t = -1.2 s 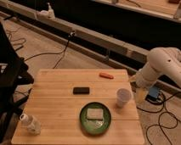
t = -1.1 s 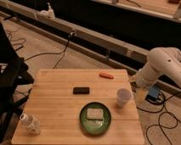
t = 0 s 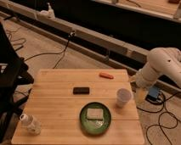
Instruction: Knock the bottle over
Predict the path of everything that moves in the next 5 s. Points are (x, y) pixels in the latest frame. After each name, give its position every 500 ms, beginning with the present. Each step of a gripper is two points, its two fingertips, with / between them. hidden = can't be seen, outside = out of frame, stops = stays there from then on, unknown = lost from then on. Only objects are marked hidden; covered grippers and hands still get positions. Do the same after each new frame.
robot's right gripper: (136, 103)/(129, 83) (136, 102)/(129, 84) (134, 95)/(132, 89) (124, 97)/(124, 96) (103, 107)/(103, 106) (99, 109)/(98, 108) (94, 111)/(94, 110) (71, 127)/(70, 126) (47, 140)/(45, 139) outside outside

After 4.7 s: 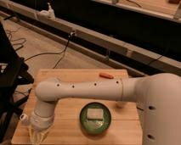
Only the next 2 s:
clear plastic bottle with white cap: (31, 124) (31, 124) (31, 124) (29, 124) (27, 121)
robot's right gripper: outside outside/(31, 143) (29, 138)/(28, 137) (22, 133)/(21, 132) (19, 124)/(18, 123)

